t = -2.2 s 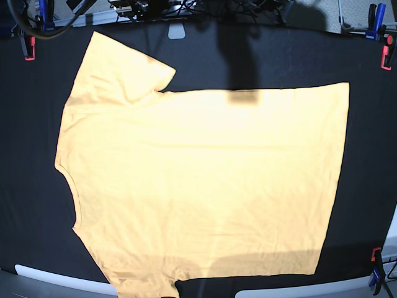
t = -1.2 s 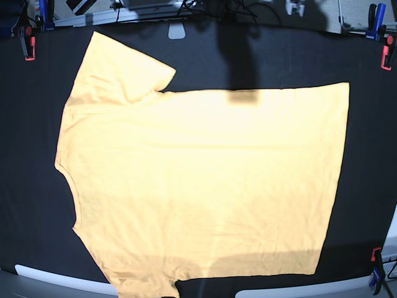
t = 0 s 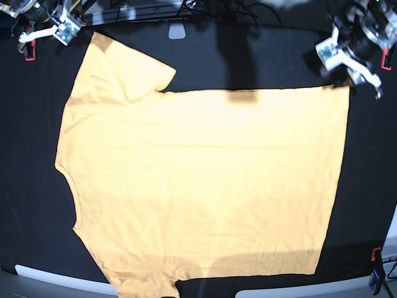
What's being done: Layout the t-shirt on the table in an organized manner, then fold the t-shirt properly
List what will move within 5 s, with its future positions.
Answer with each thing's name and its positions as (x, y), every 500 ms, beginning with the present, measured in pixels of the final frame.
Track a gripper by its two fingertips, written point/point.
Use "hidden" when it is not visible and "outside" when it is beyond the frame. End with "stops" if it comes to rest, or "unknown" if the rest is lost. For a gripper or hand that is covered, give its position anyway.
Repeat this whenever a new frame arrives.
yellow t-shirt: (191, 174) (191, 174) (191, 174) (191, 174) (191, 174) (191, 174) (191, 174) (191, 174) (191, 175) (191, 169) (191, 156)
robot's left gripper: (334, 90)/(326, 77) (342, 93)/(335, 82) (349, 104)/(341, 93) (339, 90)/(332, 78) (338, 102)/(331, 91) (334, 100)/(334, 100) (330, 101)/(330, 100) (330, 100)/(330, 100) (330, 100)/(330, 100) (331, 100)/(331, 99) (335, 64)/(335, 64)
robot's right gripper: (75, 33)/(66, 43) (76, 35)/(66, 44) (75, 42)/(65, 51) (75, 42)/(65, 51) (75, 42)/(65, 51) (78, 48)/(63, 65) (60, 57)/(52, 75) (73, 76)/(69, 92) (89, 85)/(85, 101) (90, 97)/(90, 97) (69, 67)/(69, 68)

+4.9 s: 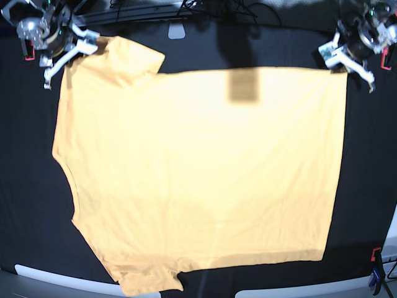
yellow t-shirt: (190, 161) (194, 135) (194, 135) (194, 137) (194, 137) (194, 137) (194, 154) (194, 168) (195, 173) stops
robot's left gripper: (334, 72)/(334, 72) (336, 34)/(336, 33) (339, 39)/(339, 39) (340, 51)/(340, 50) (340, 51)/(340, 51) (340, 51)/(340, 51) (358, 82)/(358, 82) (355, 123)/(355, 123) (347, 127)/(346, 127) (345, 134)/(345, 133) (359, 135)/(347, 125)
robot's right gripper: (68, 76)/(68, 76) (59, 31)/(59, 31) (56, 41)/(56, 41) (59, 46)/(53, 59) (70, 35)/(65, 49) (86, 47)/(85, 48) (55, 95)/(54, 95) (61, 136)/(60, 136) (72, 162)/(72, 162) (87, 170)/(86, 171) (72, 168)/(64, 178)

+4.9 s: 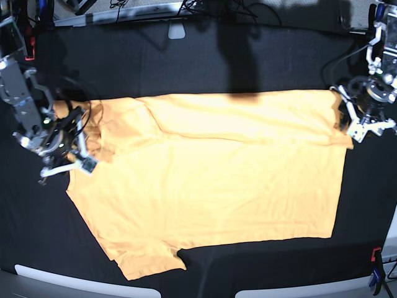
yellow t-shirt: (195, 173) (195, 173) (195, 173) (195, 173) (195, 173) (195, 173) (195, 173) (195, 168) (196, 148) (203, 122) (204, 117)
robot's left gripper: (357, 137)/(344, 129) (350, 97)/(341, 84) (342, 98)/(340, 92) (338, 88)/(338, 88) (338, 88)/(338, 88) (338, 88)/(338, 88) (338, 88)/(338, 88) (339, 87)/(339, 87) (342, 55)/(342, 55) (354, 31)/(354, 31) (363, 34)/(358, 19)
robot's right gripper: (79, 165)/(71, 175) (72, 147)/(65, 158) (69, 141)/(62, 152) (68, 109)/(62, 121) (63, 93)/(57, 104) (72, 108)/(65, 119) (69, 108)/(63, 119) (57, 120)/(57, 121) (42, 91)/(42, 92) (56, 45)/(55, 46) (60, 47)/(56, 57)

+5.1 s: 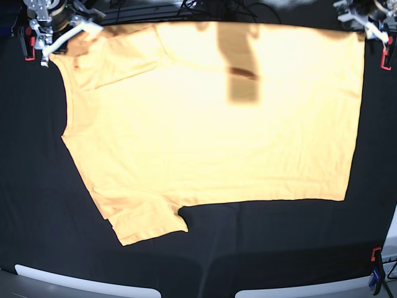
robot's left gripper: (363, 35)/(357, 19) (377, 93)/(365, 77) (384, 147)/(370, 145) (363, 177)/(351, 179) (348, 189)/(335, 191) (343, 186)/(331, 187) (332, 189)/(331, 189) stops
robot's right gripper: (65, 48)/(60, 60) (82, 104)/(70, 116) (101, 152)/(88, 158) (114, 164)/(101, 169) (112, 160)/(100, 165) (112, 160)/(100, 164) (110, 177)/(98, 182) (82, 205)/(72, 205) (91, 191)/(80, 191) (68, 188)/(58, 188) (87, 186)/(77, 185)

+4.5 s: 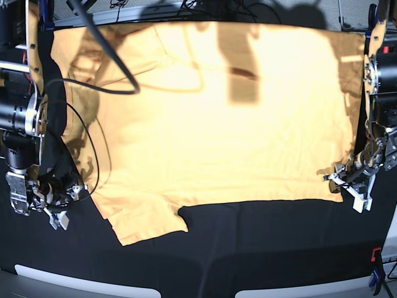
yellow t-shirt: (204, 117) (204, 117) (204, 116) (205, 112) (205, 102) (203, 88) (203, 80) (204, 77) (206, 74) (206, 74) (211, 75)
robot's left gripper: (332, 189)/(332, 189) (332, 189)/(332, 189) (332, 189)/(331, 189) (336, 192)/(335, 192) (347, 168)/(347, 168) (354, 144)/(354, 144) (350, 114)/(349, 114) (352, 101)/(352, 101) (353, 98)/(352, 98) (363, 95)/(351, 94) (342, 86)/(340, 85)
robot's right gripper: (69, 188)/(59, 188) (87, 186)/(77, 185) (92, 189)/(91, 189) (85, 176)/(85, 176) (66, 161)/(66, 161) (49, 121)/(48, 121) (42, 96)/(42, 96) (40, 74)/(40, 74) (44, 69)/(39, 70) (43, 88)/(33, 91) (38, 113)/(28, 116)

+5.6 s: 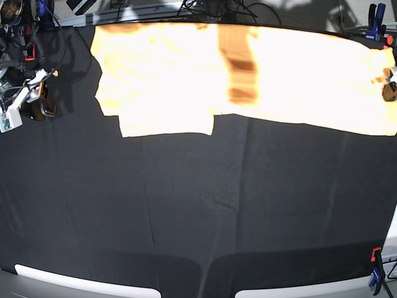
yellow t-shirt: (239, 78) (222, 77) (202, 75) (202, 77) (203, 78) (203, 78) (203, 78) (202, 77) (200, 77) (202, 83) (239, 84)
robot's left gripper: (386, 100)/(385, 101) (321, 87)/(320, 87) (246, 82)/(245, 81) (209, 77)/(197, 63) (266, 88)/(252, 77) (251, 84)/(238, 71) (288, 109)/(272, 100) (287, 109)/(272, 100) (292, 108)/(276, 99) (292, 108)/(277, 99) (309, 101)/(294, 91)
robot's right gripper: (42, 117)/(32, 120) (42, 117)/(32, 120) (43, 119)/(33, 121) (43, 119)/(33, 121) (43, 118)/(33, 121) (56, 109)/(44, 112) (99, 84)/(83, 90) (135, 80)/(120, 85) (117, 87)/(116, 87) (157, 99)/(156, 100) (265, 98)/(264, 99)

